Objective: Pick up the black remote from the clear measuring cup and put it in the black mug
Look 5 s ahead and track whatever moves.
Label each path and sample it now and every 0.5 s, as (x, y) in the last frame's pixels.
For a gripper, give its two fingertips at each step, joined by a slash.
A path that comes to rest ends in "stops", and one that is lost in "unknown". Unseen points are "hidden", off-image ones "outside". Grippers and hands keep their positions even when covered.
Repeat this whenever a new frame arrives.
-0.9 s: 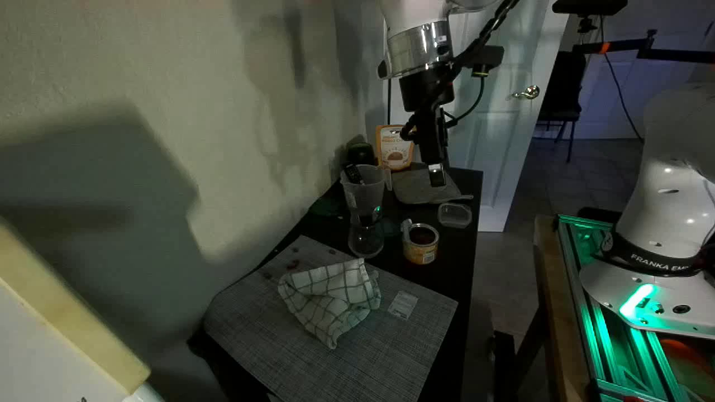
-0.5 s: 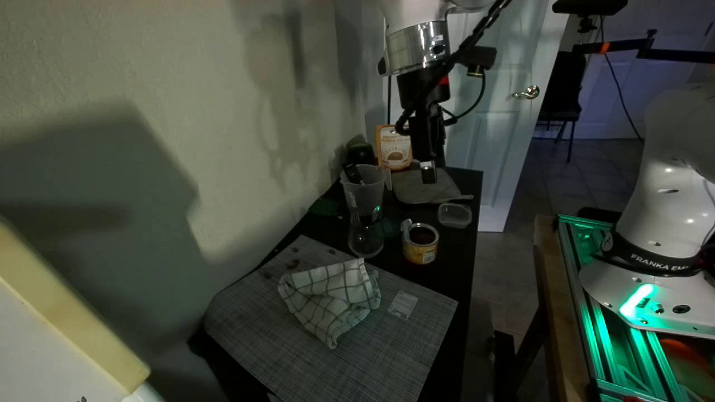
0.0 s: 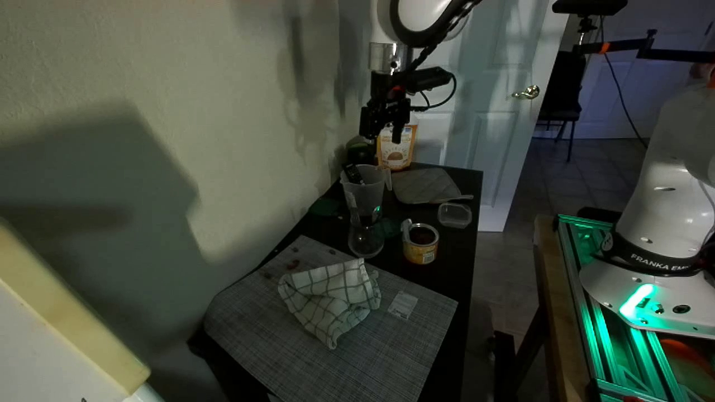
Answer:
black remote: (359, 189) (359, 189) (359, 189) (359, 189) (359, 189) (359, 189) (357, 188) (356, 180) (362, 143) (374, 105) (364, 109)
gripper: (395, 143)/(374, 154) (373, 141)/(351, 155) (362, 148)/(341, 158) (362, 164)/(344, 173) (362, 167)/(347, 176) (363, 168)/(350, 177) (354, 169)/(343, 177) (352, 170)/(344, 177) (357, 126)/(348, 132) (383, 73)/(372, 77) (362, 88)/(350, 92)

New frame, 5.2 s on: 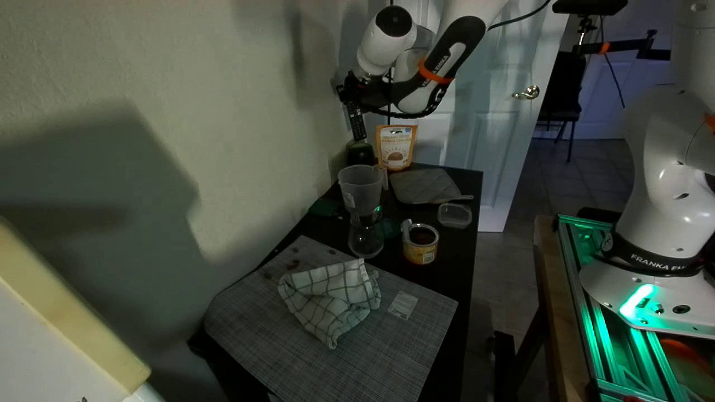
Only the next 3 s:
black remote: (355, 119) (362, 134) (359, 140) (359, 148) (359, 155) stops
gripper: (357, 97)/(345, 102) (363, 106)/(351, 110) (360, 107)/(348, 111) (365, 110)/(353, 113) (363, 124)/(351, 128) (367, 130)/(351, 135) (372, 101)/(347, 107)

